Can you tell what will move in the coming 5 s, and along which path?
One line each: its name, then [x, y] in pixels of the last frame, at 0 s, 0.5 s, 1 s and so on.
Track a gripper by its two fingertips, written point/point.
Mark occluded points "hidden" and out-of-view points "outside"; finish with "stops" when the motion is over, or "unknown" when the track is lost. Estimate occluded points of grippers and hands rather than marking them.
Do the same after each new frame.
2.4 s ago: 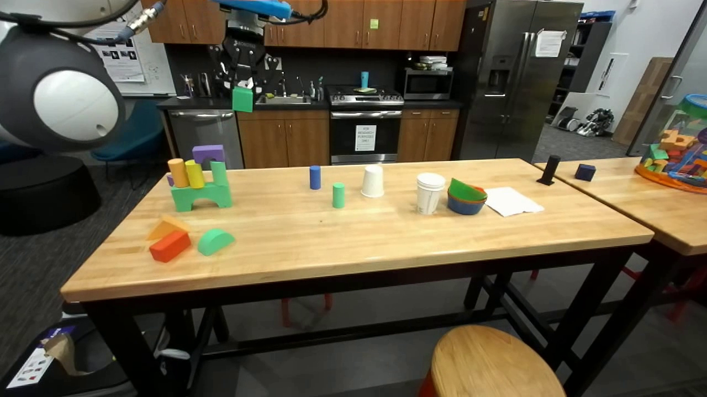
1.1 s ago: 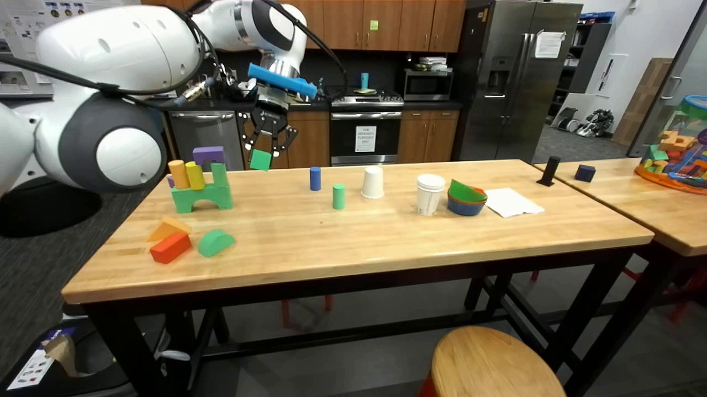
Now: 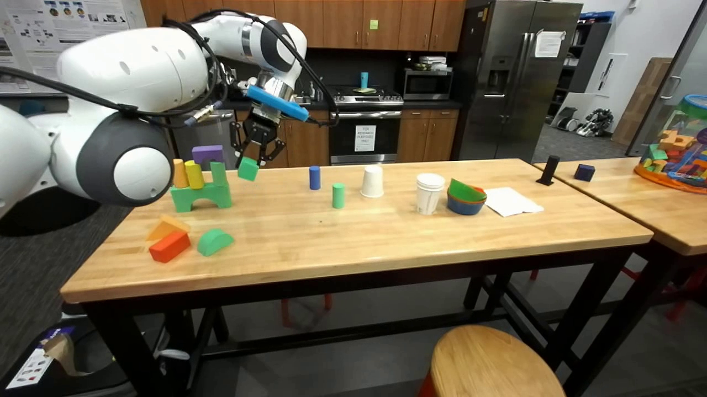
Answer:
small green notched block: [249, 169] [247, 158] [250, 156] [248, 165] [221, 165] [200, 164] [208, 179] [211, 185] [211, 185] [206, 185] [201, 183]
gripper: [255, 175]/[240, 170] [247, 155]/[232, 151] [258, 158]/[243, 155] [263, 169]/[249, 166] [224, 172]/[210, 165] [198, 167]/[184, 155] [212, 187]/[199, 177] [211, 195]/[198, 186] [215, 192]/[203, 183] [210, 188]/[198, 178] [206, 187]/[195, 176]

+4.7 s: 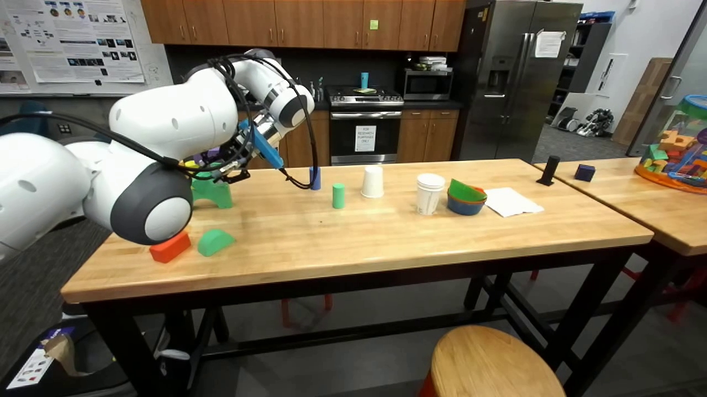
small green notched block: [202, 185] [200, 181] [199, 176] [198, 160] [193, 149] [195, 163] [196, 178] [197, 182] stops
gripper: [207, 187]/[196, 177] [204, 186]/[193, 174] [202, 177]/[192, 165] [202, 162]/[192, 149] [194, 146]/[184, 132] [196, 156]/[188, 142] [199, 170]/[192, 156] stops

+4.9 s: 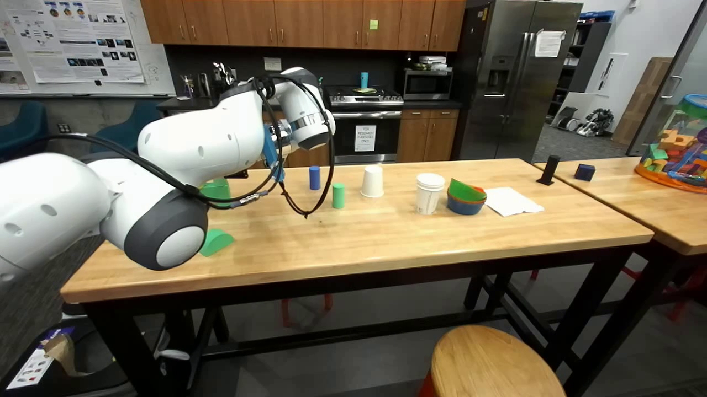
small green notched block: [198, 184] [198, 185] [198, 229] stops
gripper: [201, 174]/[194, 160] [203, 176]/[194, 158] [210, 180]/[194, 148] [210, 180]/[194, 148] [212, 182]/[194, 150] [224, 182]/[197, 153] [235, 174]/[198, 152] [236, 176]/[199, 155] [243, 177]/[204, 159] [228, 161]/[190, 143] [223, 139]/[188, 119]

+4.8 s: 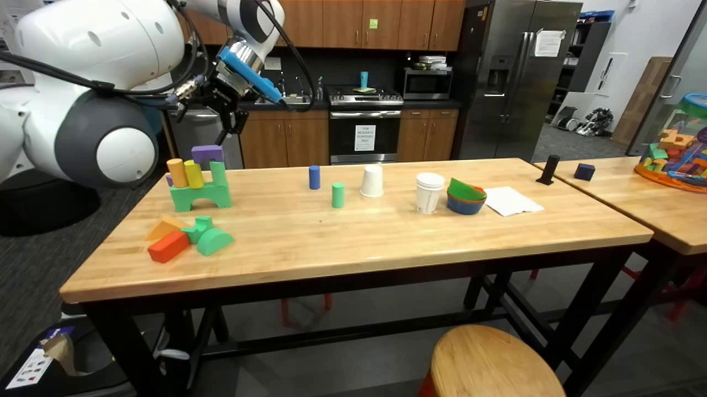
gripper: [218, 146]/[181, 126] [241, 130]/[207, 113] [242, 129]/[209, 113] [259, 98]/[228, 89] [259, 61]/[228, 63] [258, 51]/[225, 53] [256, 56]/[220, 54] [256, 59]/[221, 57] [266, 72]/[230, 69] [274, 71]/[234, 65] [292, 73]/[253, 69]

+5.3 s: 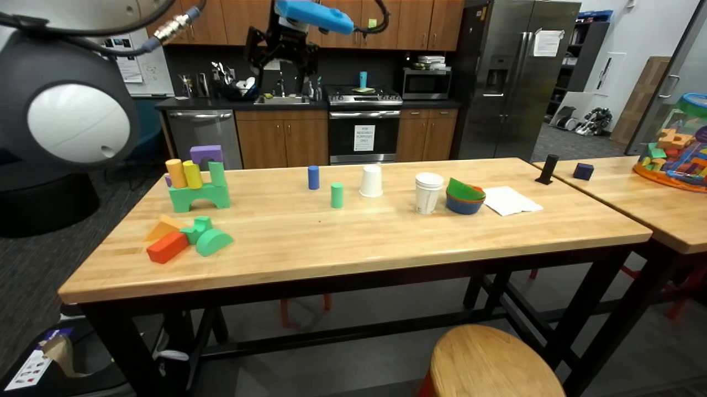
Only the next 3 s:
gripper: [299, 95]/[263, 90] [307, 133]/[274, 127] [306, 136]/[273, 130] [287, 151]/[256, 145] [290, 149]/[259, 144] [314, 138]/[286, 143] [317, 135]/[291, 142]

